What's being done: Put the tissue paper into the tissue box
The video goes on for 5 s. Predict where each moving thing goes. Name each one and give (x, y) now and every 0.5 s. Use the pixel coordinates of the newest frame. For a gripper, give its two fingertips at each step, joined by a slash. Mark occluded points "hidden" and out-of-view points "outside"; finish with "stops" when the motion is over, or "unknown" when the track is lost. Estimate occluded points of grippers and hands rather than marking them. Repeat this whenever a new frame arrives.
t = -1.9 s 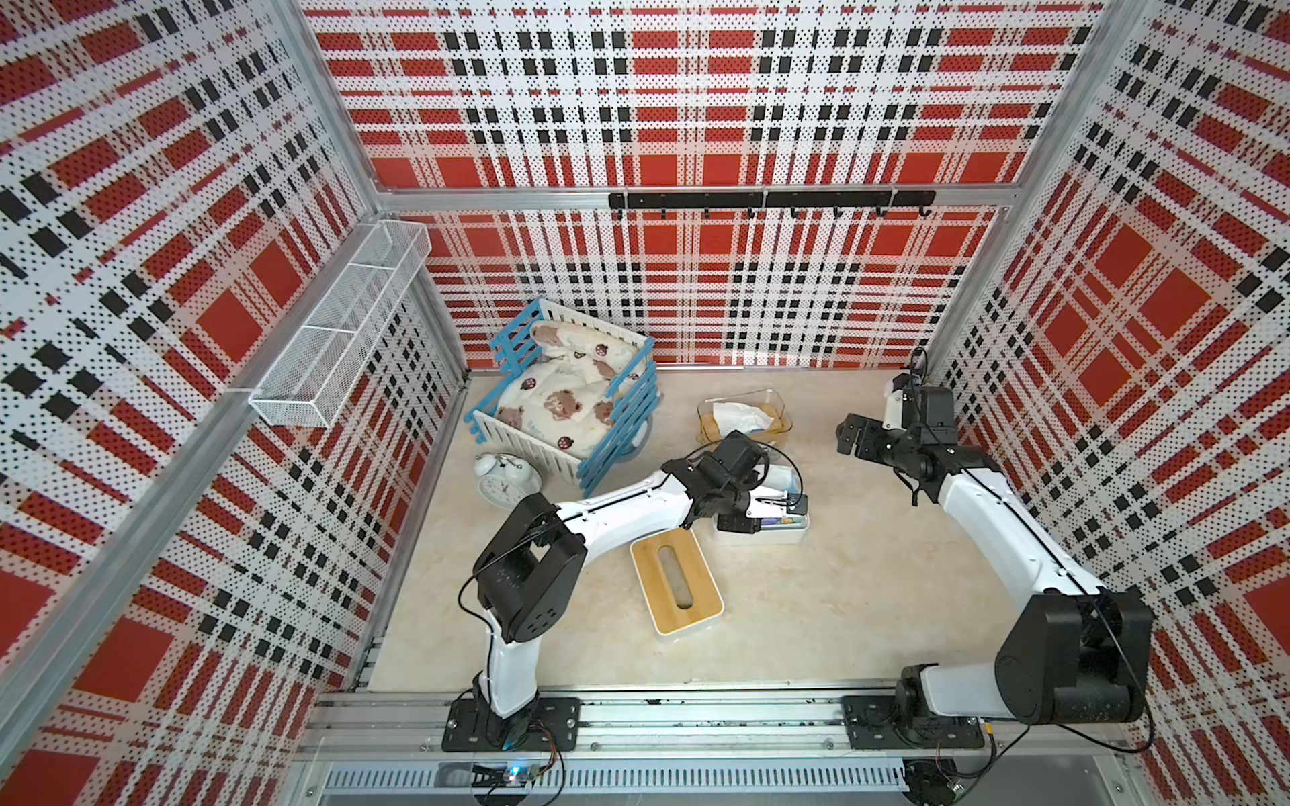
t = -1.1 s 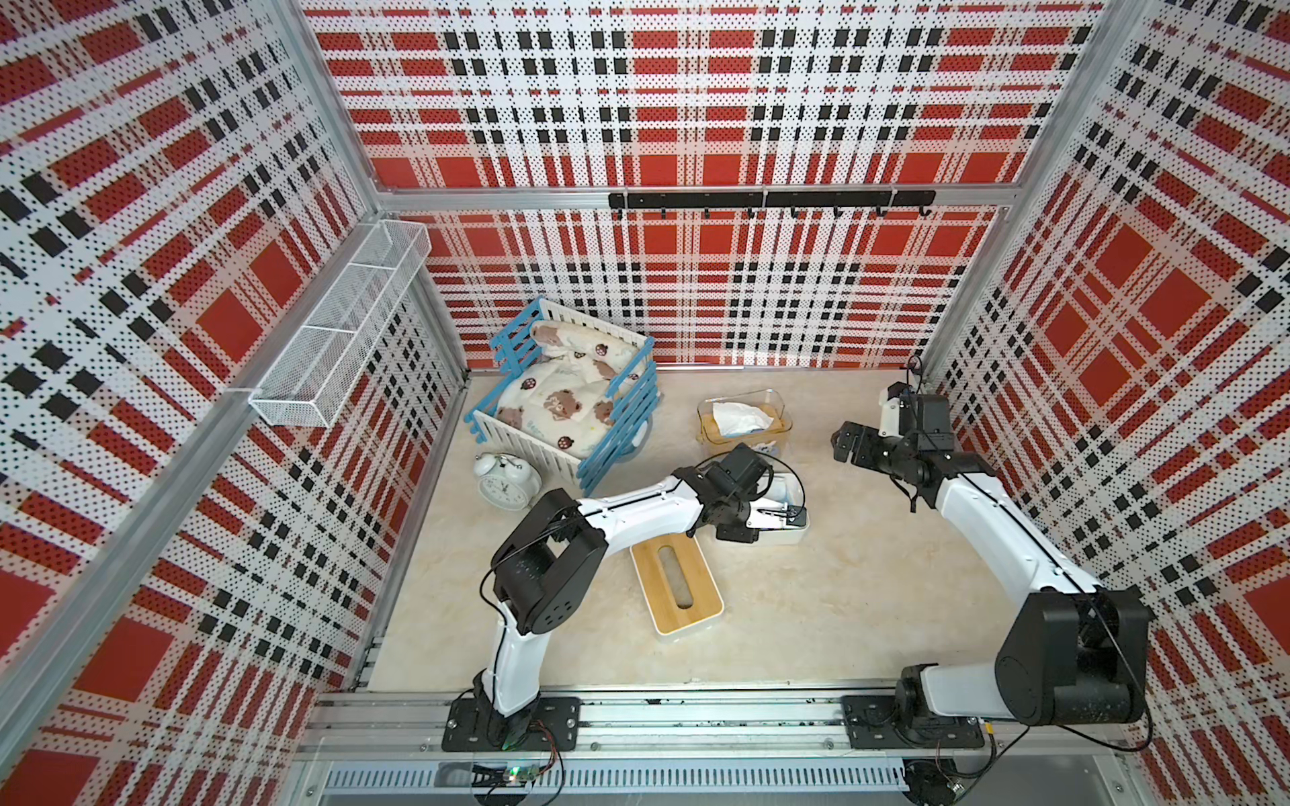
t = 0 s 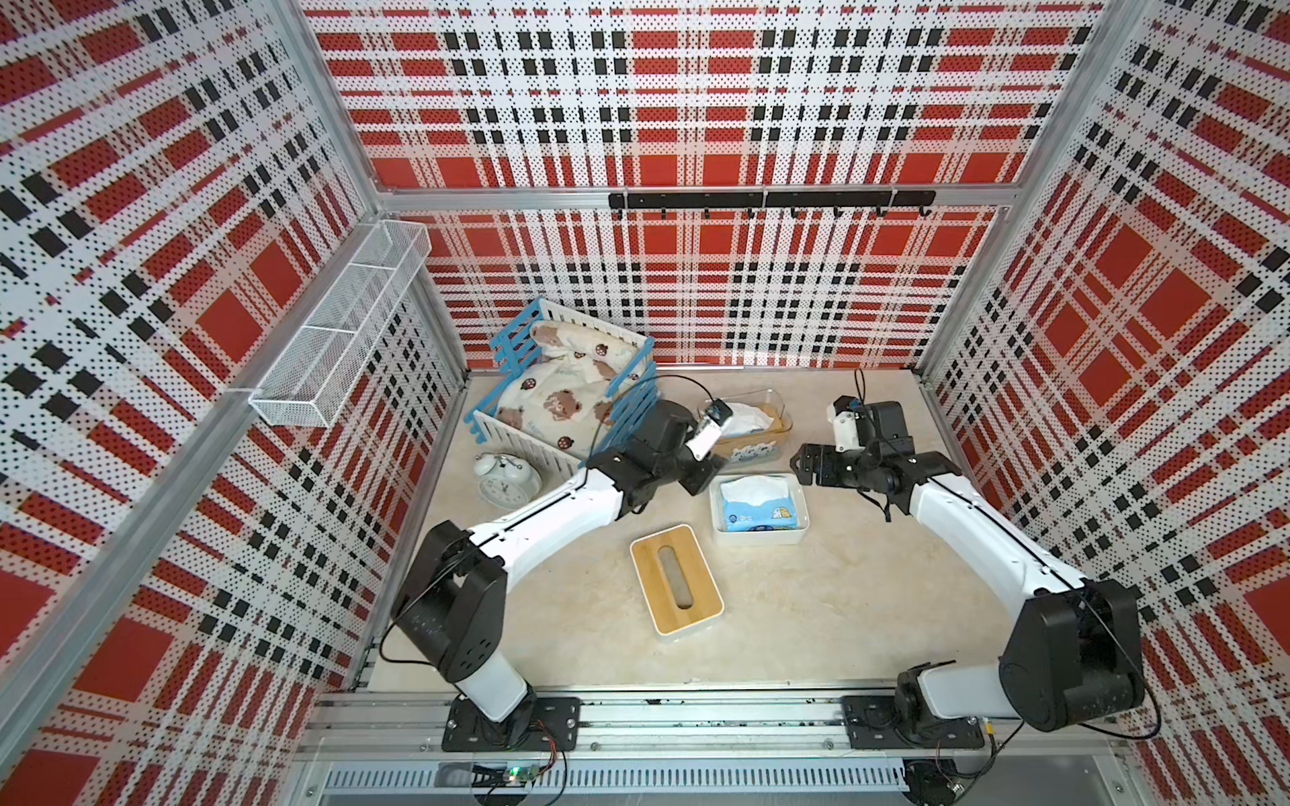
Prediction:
wooden slotted lid: (675, 578) (675, 578) (675, 578) (675, 578) (677, 580) (685, 566) (726, 532) (763, 502) (791, 468) (789, 465) (765, 473)
robot's left gripper: (705, 445)/(725, 463) (624, 427)/(655, 430) (598, 418)/(636, 415) (588, 421)/(627, 415) (583, 420)/(622, 412) (580, 426)/(618, 417) (637, 449)/(671, 447) (661, 465)/(696, 469) (689, 497)/(720, 503) (687, 495)/(713, 501) (639, 481)/(668, 484)
robot's right gripper: (791, 463)/(833, 466) (727, 507)/(765, 494) (685, 560)/(720, 541) (677, 572)/(709, 555) (683, 569)/(706, 556) (689, 553)/(709, 535) (733, 519)/(751, 498) (763, 498)/(779, 476) (797, 455)/(818, 439) (797, 455)/(819, 439) (767, 480)/(782, 460)

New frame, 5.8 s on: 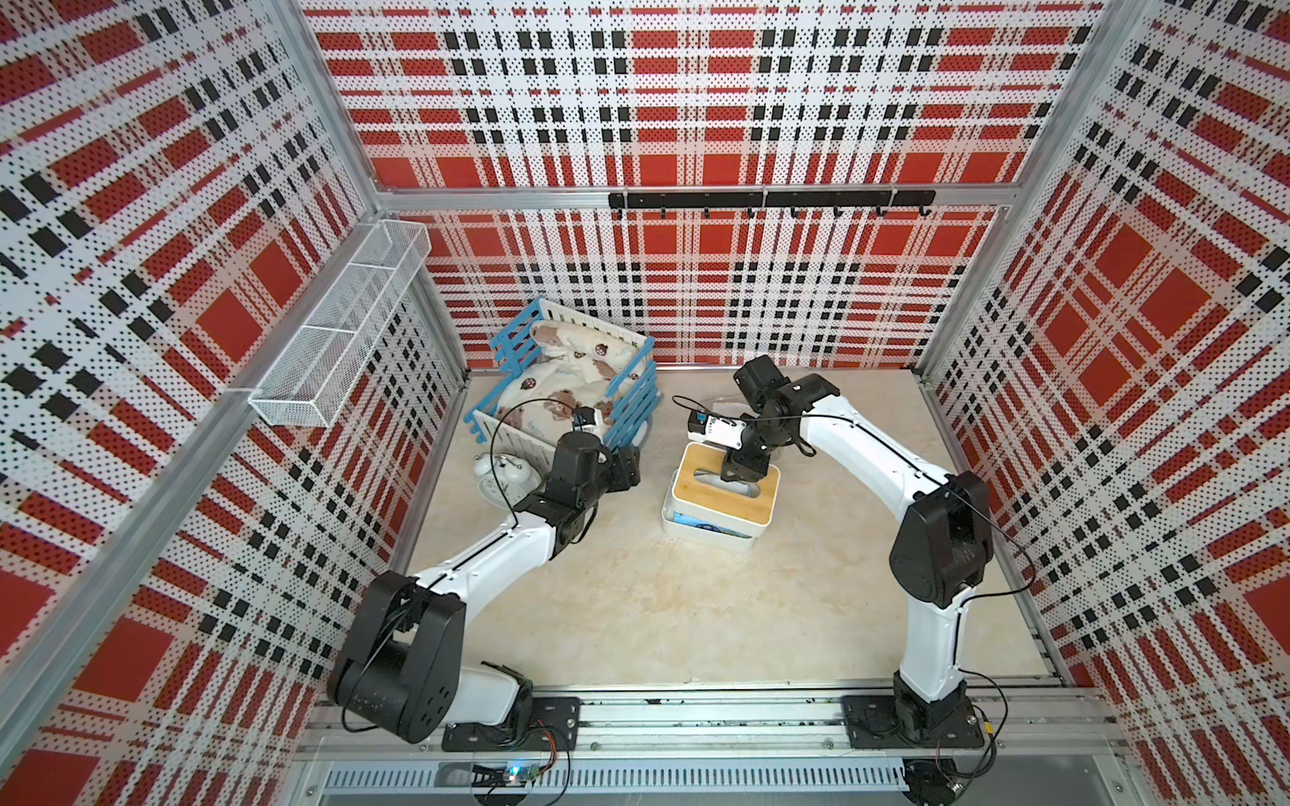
robot's left gripper: (602, 457)/(636, 451) (603, 456)/(637, 451) (603, 456)/(637, 451) (603, 458)/(637, 452) (603, 458)/(637, 452) (604, 458)/(638, 453) (605, 458)/(639, 454) (617, 461)/(651, 457) (638, 472)/(668, 470) (667, 481)/(683, 481) (676, 492)/(693, 492)
robot's right gripper: (724, 478)/(729, 456) (713, 481)/(718, 460) (715, 484)/(719, 463) (710, 481)/(715, 460) (708, 482)/(713, 462) (708, 484)/(714, 464) (709, 492)/(715, 472) (708, 494)/(716, 472) (708, 494)/(718, 465) (729, 495)/(750, 472) (742, 508)/(769, 504)

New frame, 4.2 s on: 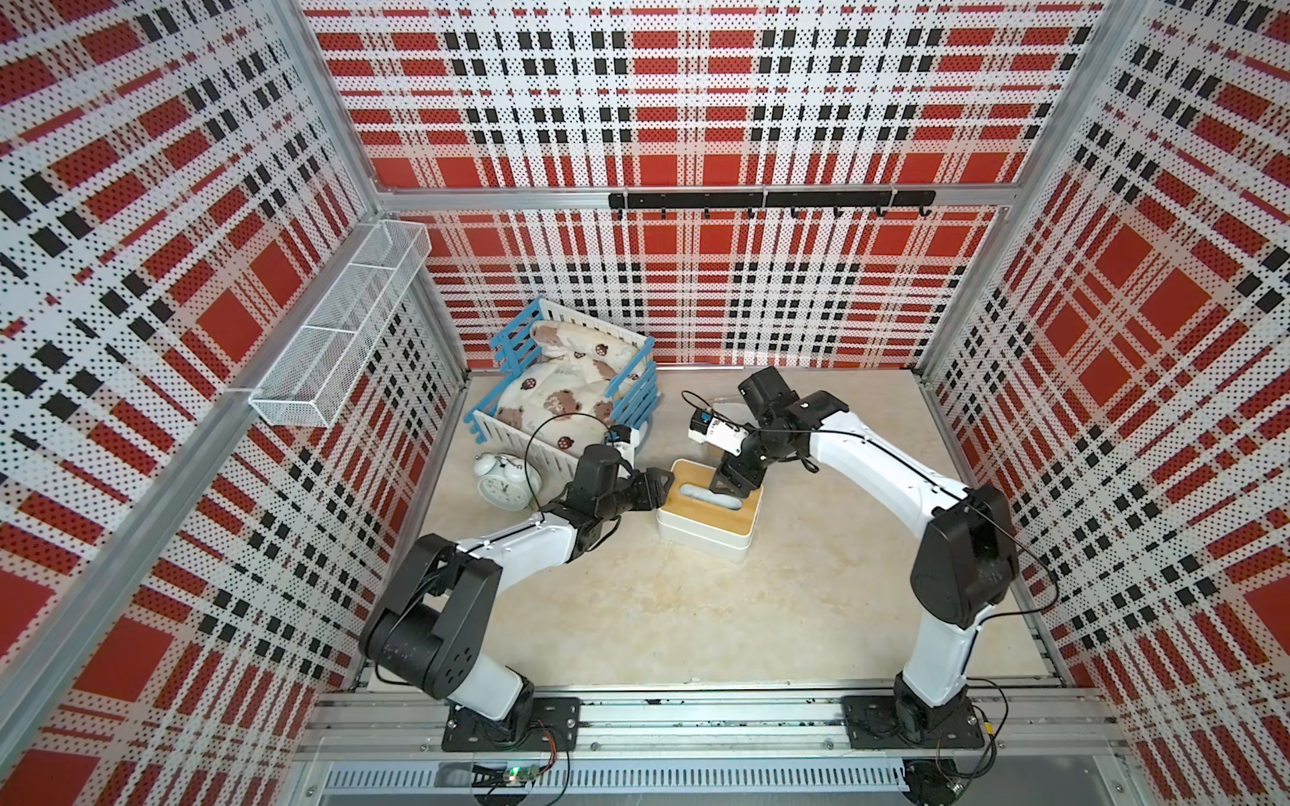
robot's left gripper: (649, 479)/(673, 478) (670, 480)/(684, 480) (677, 494)/(694, 493) (673, 497)/(698, 495) (674, 501)/(702, 498) (673, 504)/(703, 500) (671, 509)/(703, 504) (667, 516)/(698, 508) stops
robot's right gripper: (713, 488)/(726, 460) (742, 506)/(767, 492) (743, 502)/(770, 500) (748, 504)/(771, 504) (749, 503)/(765, 505) (749, 502)/(764, 505) (747, 502)/(761, 508) (747, 500)/(760, 508) (748, 503)/(762, 512) (749, 505)/(763, 513) (758, 508)/(778, 513)

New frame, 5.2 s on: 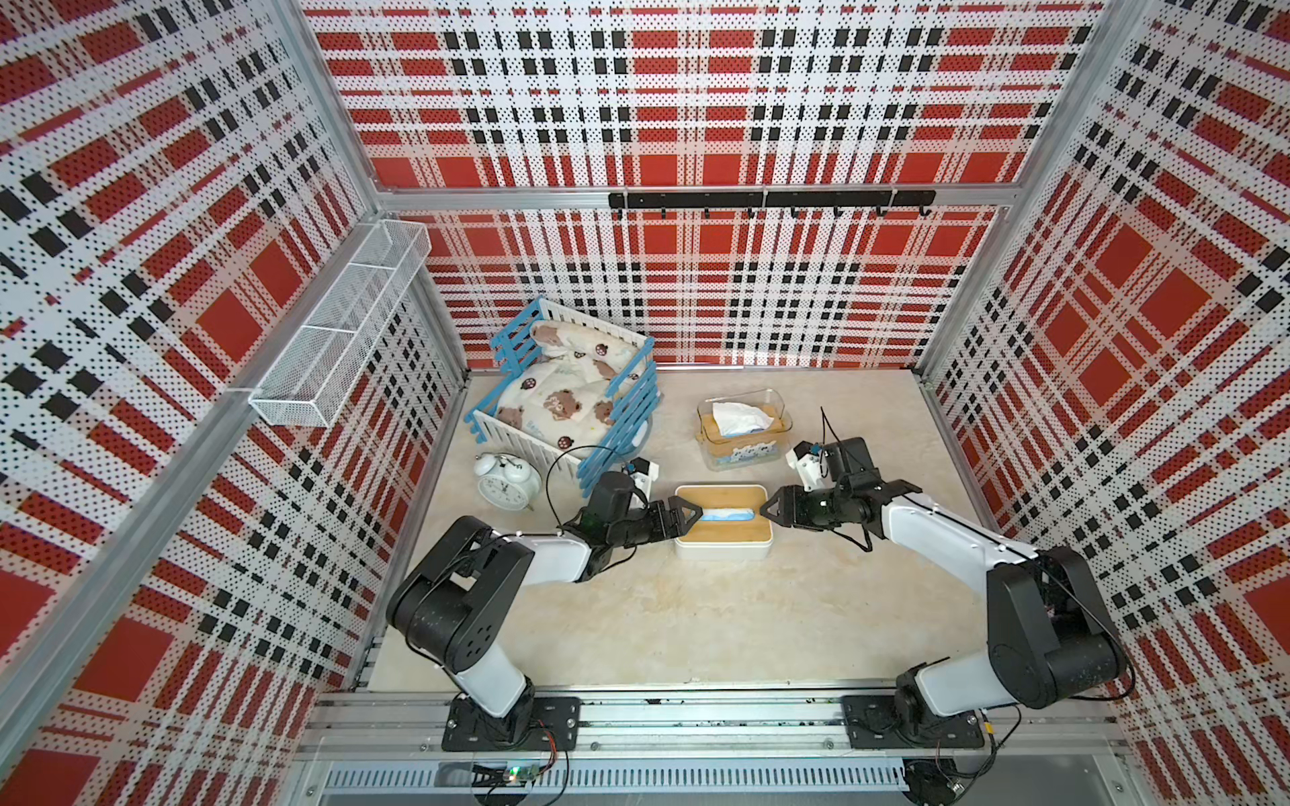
robot's left gripper: (672, 520)/(701, 512) (661, 517)/(692, 514) (711, 491)/(731, 500) (703, 507)/(719, 516) (707, 508)/(721, 516) (717, 512)/(718, 513) (723, 516)/(724, 517) stops
robot's right gripper: (761, 512)/(779, 515) (764, 514)/(782, 515) (767, 504)/(785, 504) (766, 506)/(784, 505) (765, 505)/(782, 504) (762, 514)/(776, 515) (761, 512)/(772, 513) (760, 499)/(771, 499) (761, 501)/(774, 500) (770, 519)/(788, 518) (768, 540)/(785, 540)

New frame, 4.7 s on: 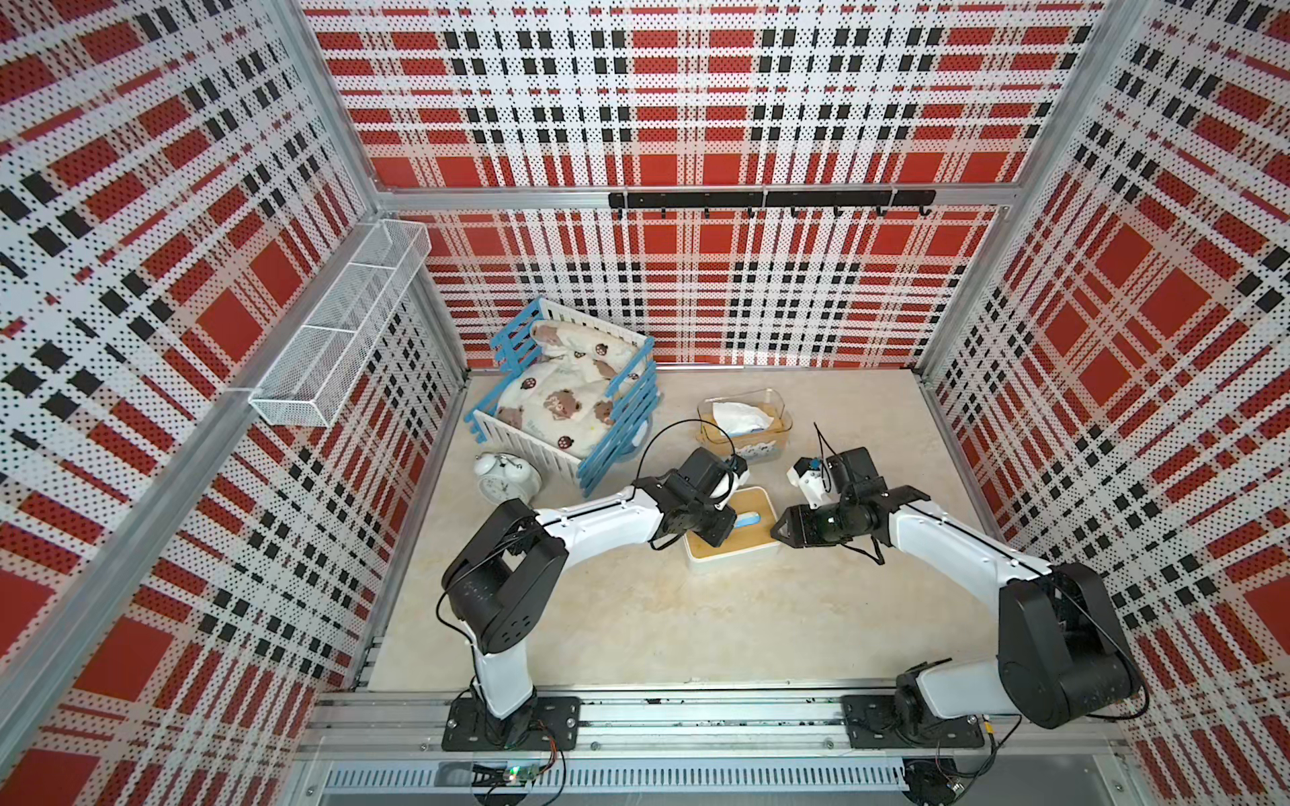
robot's right gripper: (772, 535)/(789, 534) (768, 537)/(783, 538) (766, 527)/(779, 529) (763, 514)/(775, 515) (765, 509)/(780, 510) (754, 537)/(766, 538) (752, 528)/(764, 530) stops

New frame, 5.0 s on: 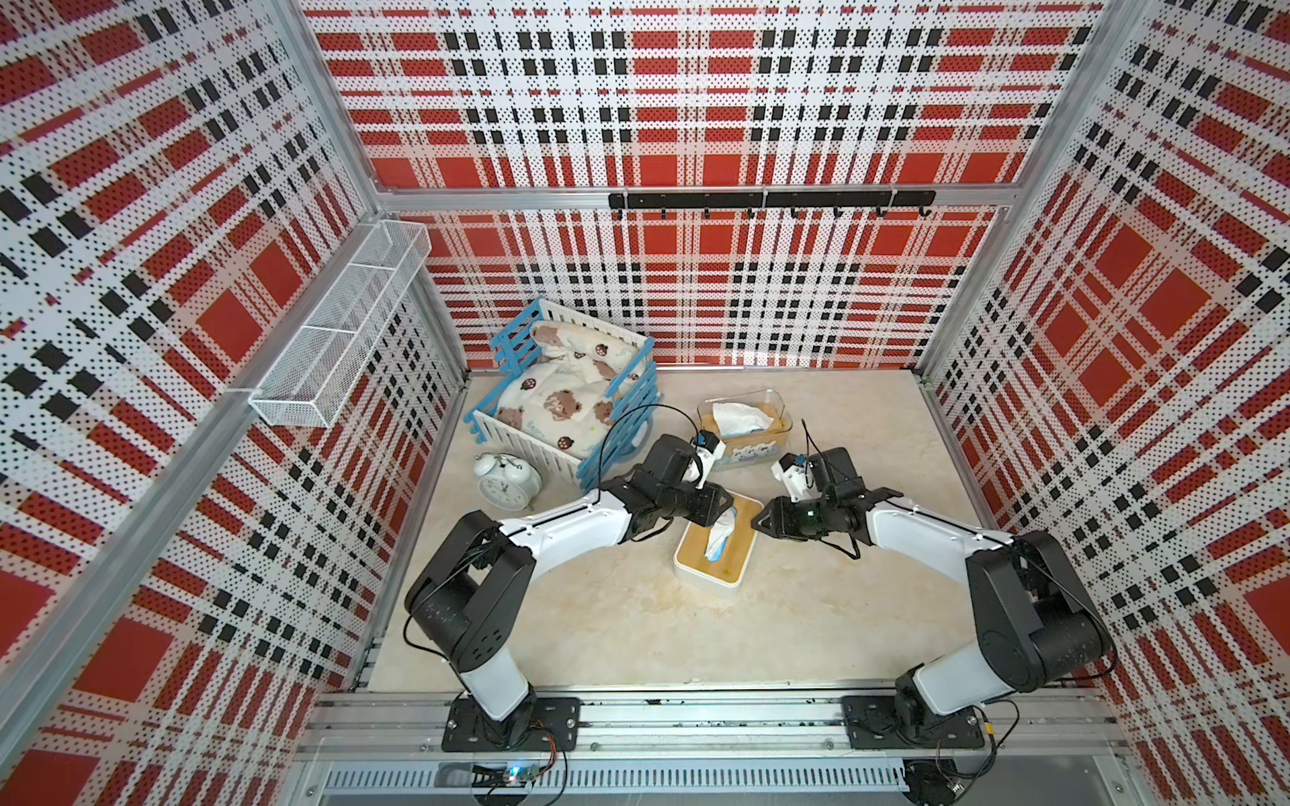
robot's left gripper: (720, 497)/(733, 503) (724, 517)/(738, 523) (731, 525)/(742, 530) (707, 512)/(724, 517) (729, 524)/(734, 525) (726, 516)/(739, 521) (714, 509)/(734, 515) (733, 513)/(747, 518) (704, 491)/(727, 498) (662, 530)/(695, 541) (655, 570)/(688, 582)
robot's right gripper: (752, 525)/(763, 527) (752, 525)/(763, 527) (752, 525)/(763, 527) (752, 525)/(763, 526) (752, 525)/(763, 526) (752, 525)/(763, 526) (752, 525)/(763, 526) (752, 525)/(763, 526) (753, 523)/(768, 524) (737, 485)/(760, 486) (733, 494)/(752, 495)

